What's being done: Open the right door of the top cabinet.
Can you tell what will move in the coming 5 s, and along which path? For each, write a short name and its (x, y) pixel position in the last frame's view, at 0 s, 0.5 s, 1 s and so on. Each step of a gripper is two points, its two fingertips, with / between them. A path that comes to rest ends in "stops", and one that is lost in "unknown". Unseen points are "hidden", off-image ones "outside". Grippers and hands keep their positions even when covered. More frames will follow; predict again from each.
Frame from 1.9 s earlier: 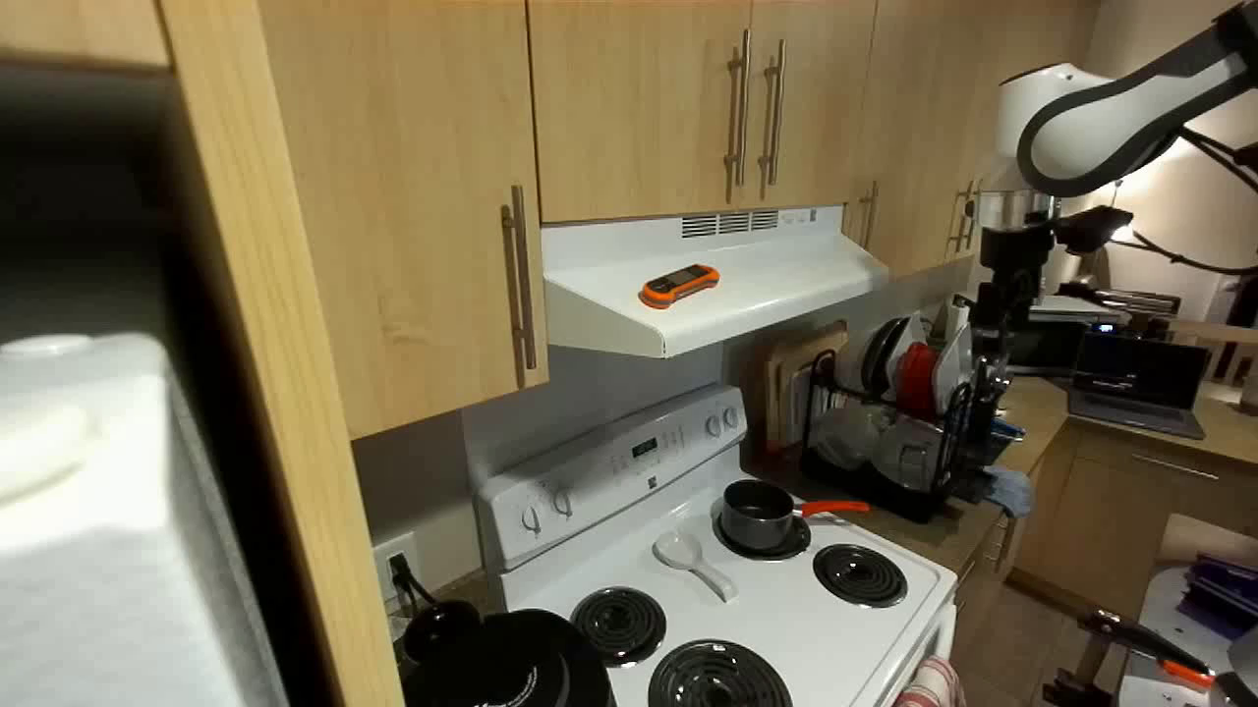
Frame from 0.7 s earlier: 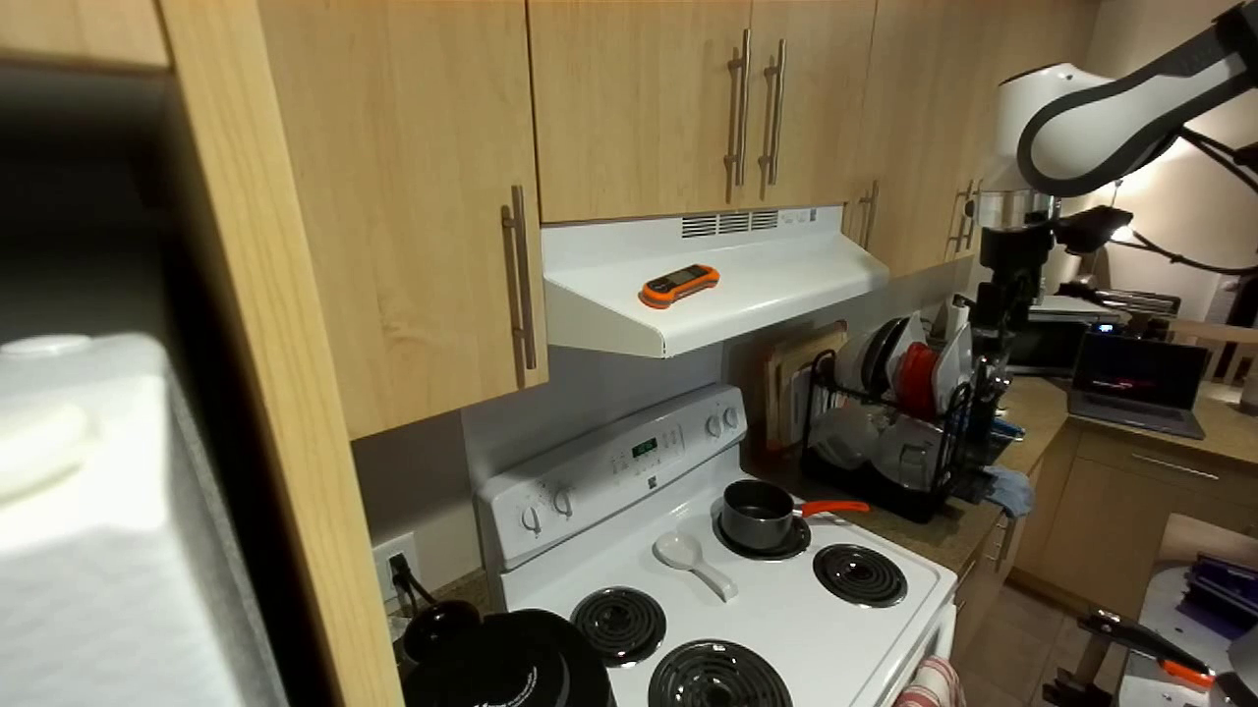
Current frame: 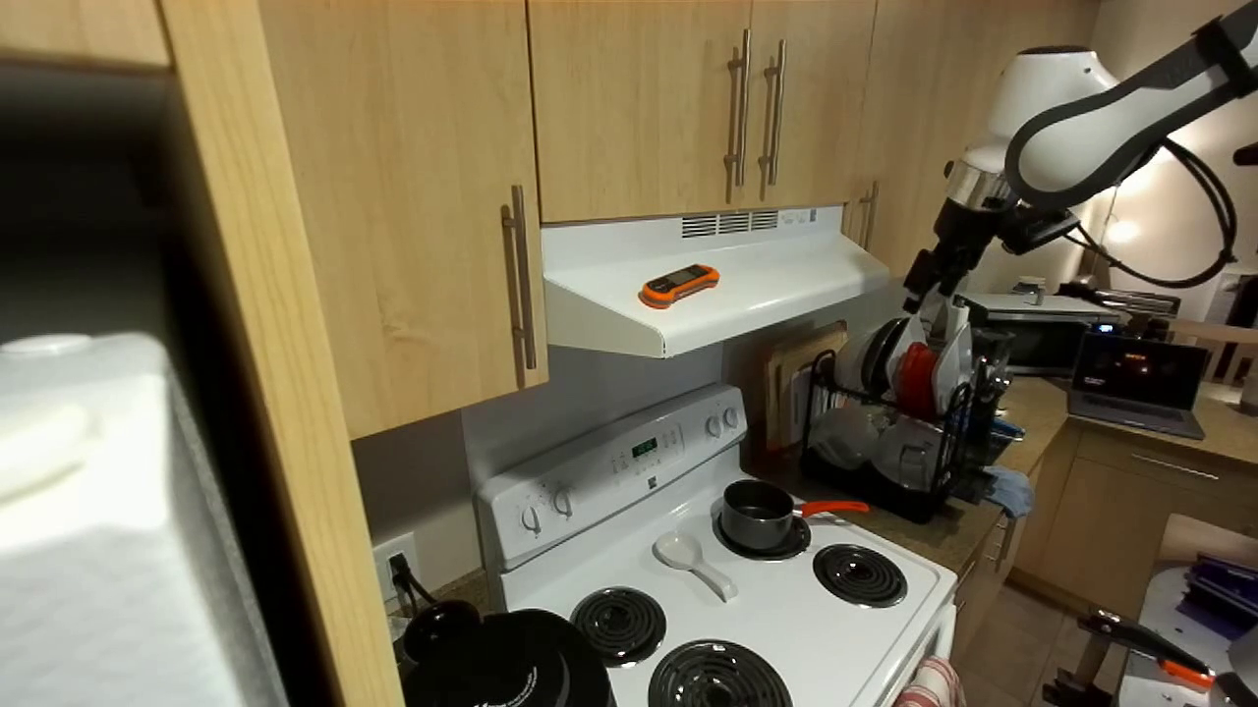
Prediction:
gripper: (944, 295)/(911, 311) (890, 265)/(851, 273) (866, 245)/(827, 252) (864, 214)/(825, 219) (848, 194)/(809, 192) (847, 166)/(809, 161) (844, 154)/(806, 148) (811, 162)/(776, 155) (809, 152)/(775, 147) (817, 141)/(783, 137) (848, 155)/(811, 152)

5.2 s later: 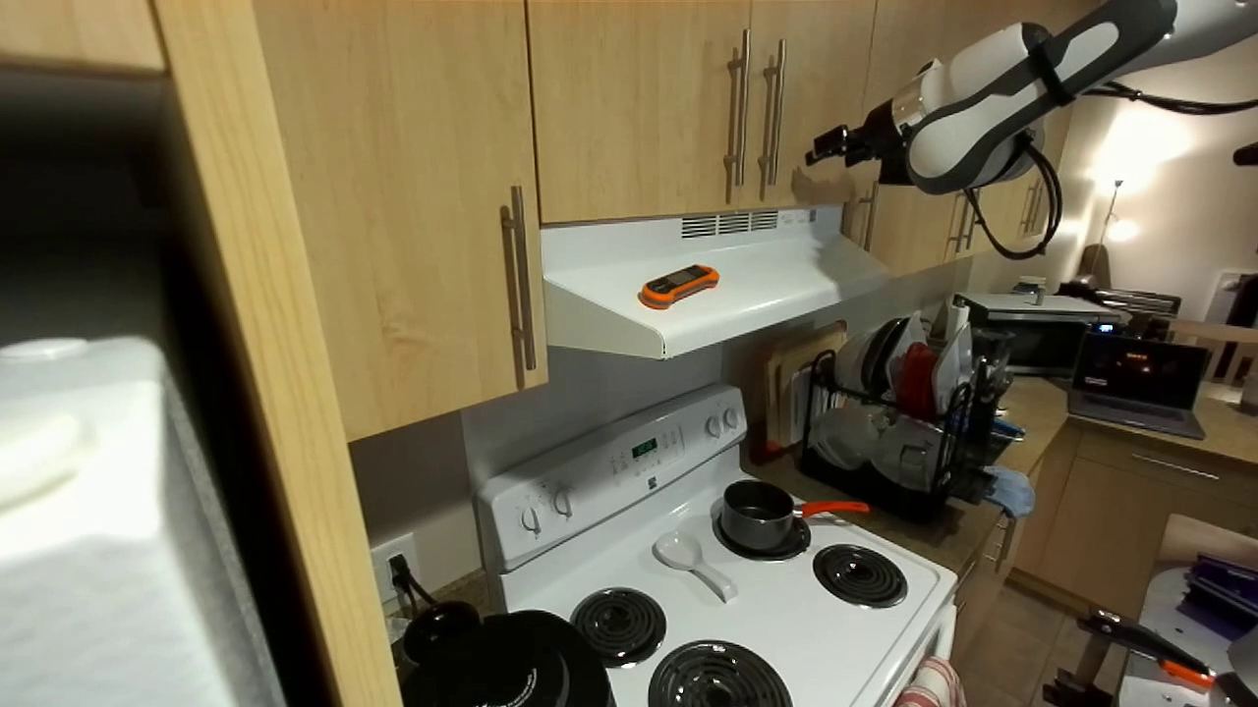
gripper: (844, 162)/(808, 160) (817, 179)/(781, 177) (814, 169)/(779, 165) (822, 157)/(788, 153) (822, 156)/(788, 152) (823, 156)/(788, 152) (823, 156)/(788, 152) (822, 156)/(787, 152) (796, 176)/(762, 174) (795, 146)/(757, 148) (789, 109)/(745, 115)

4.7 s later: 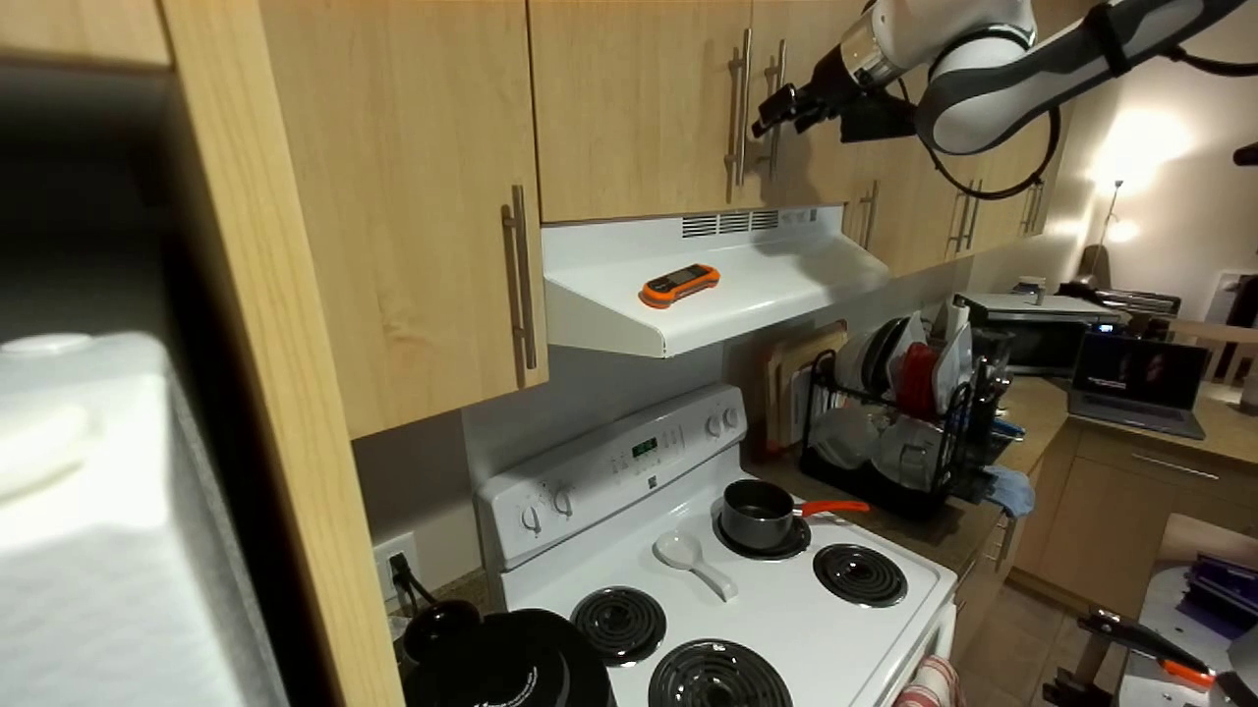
gripper: (795, 128)/(755, 131) (790, 108)/(745, 115) (794, 118)/(745, 129) (795, 125)/(745, 139) (804, 132)/(753, 146) (804, 132)/(754, 146) (803, 131)/(753, 145) (821, 115)/(769, 130) (821, 112)/(767, 130) (850, 110)/(795, 131) (864, 111)/(809, 131)

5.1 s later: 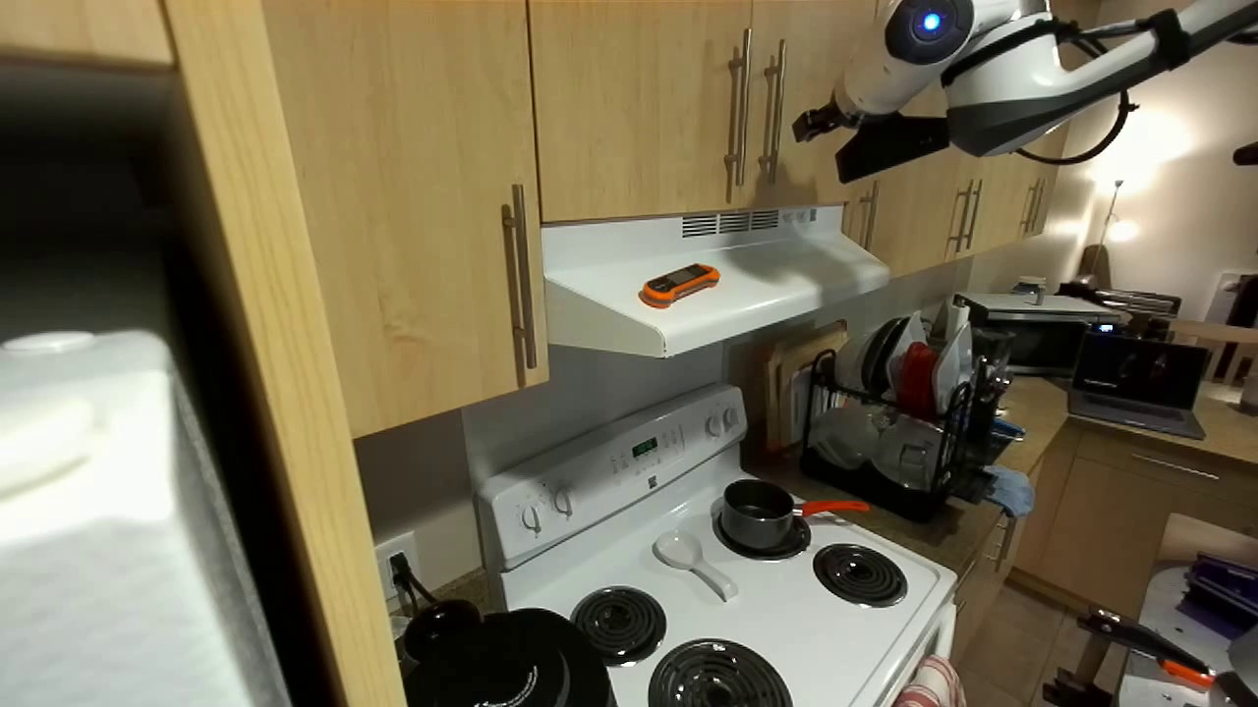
gripper: (864, 112)/(809, 132) (857, 118)/(803, 136) (848, 120)/(795, 136) (842, 115)/(790, 130) (838, 103)/(786, 118) (837, 97)/(785, 112) (839, 95)/(788, 110) (835, 103)/(783, 114) (823, 103)/(771, 111) (820, 112)/(769, 123) (820, 111)/(769, 125)

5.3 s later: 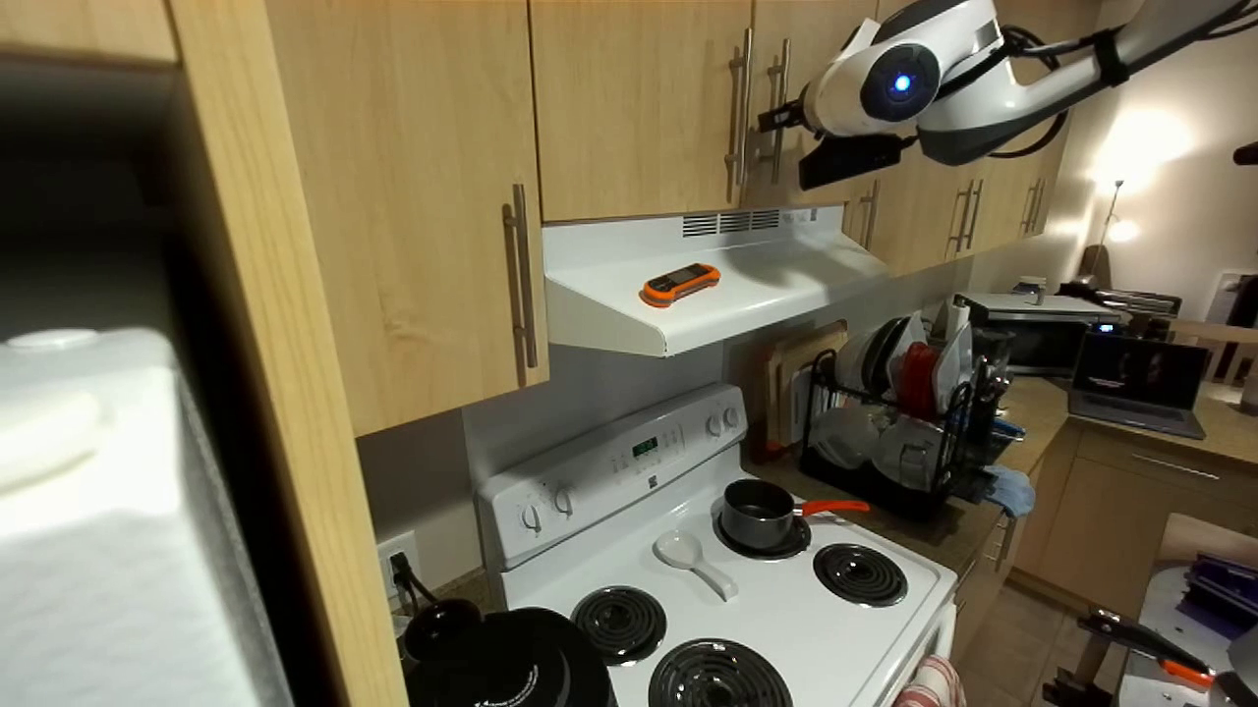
gripper: (825, 102)/(772, 117) (829, 96)/(776, 114) (837, 89)/(783, 108) (858, 71)/(803, 89) (890, 45)/(832, 59) (890, 65)/(834, 81) (849, 109)/(796, 125) (825, 119)/(774, 135) (817, 115)/(766, 131) (822, 106)/(770, 124) (828, 104)/(775, 122)

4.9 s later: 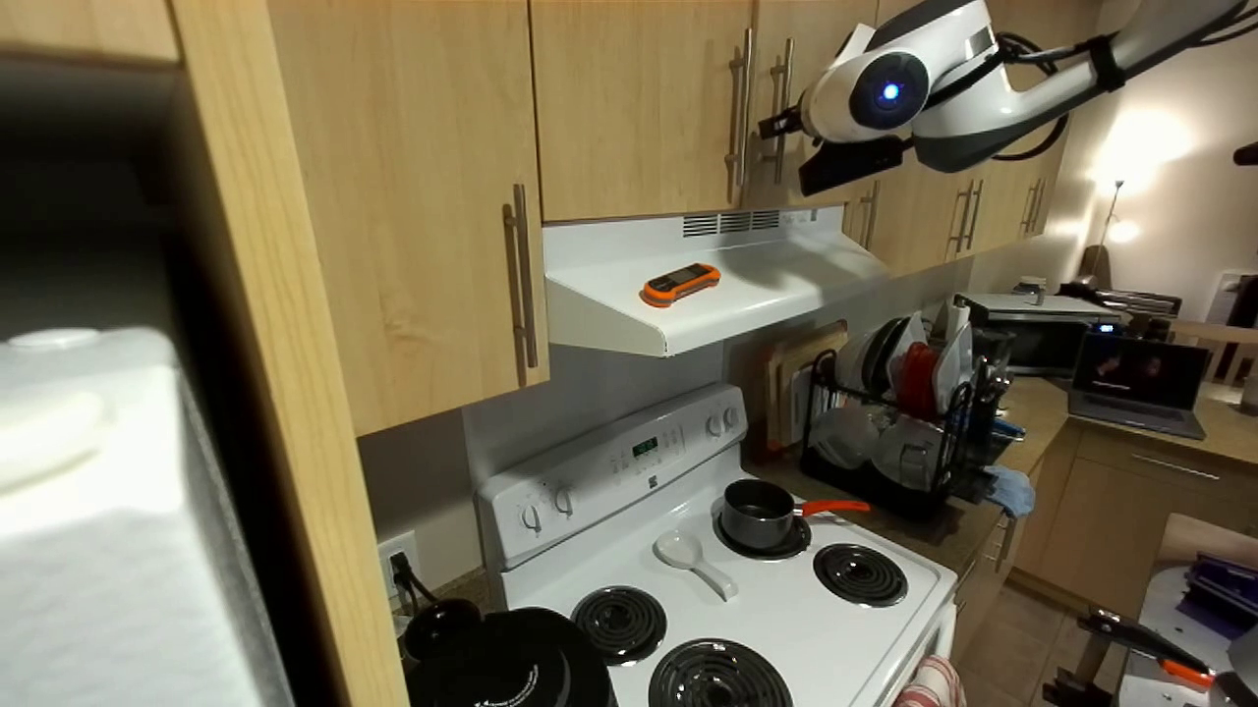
wooden cabinet door with metal handle: (808, 100) (815, 100) (826, 100) (839, 100) (847, 100) (860, 100) (868, 100) (879, 100) (890, 100) (900, 100) (910, 100)
gripper: (827, 104)/(774, 123) (842, 103)/(788, 122) (870, 93)/(814, 112) (900, 75)/(843, 91) (921, 65)/(865, 75) (944, 58)/(886, 73) (963, 51)/(903, 69) (980, 50)/(919, 69) (994, 53)/(936, 69) (1010, 55)/(953, 69) (1025, 53)/(969, 69)

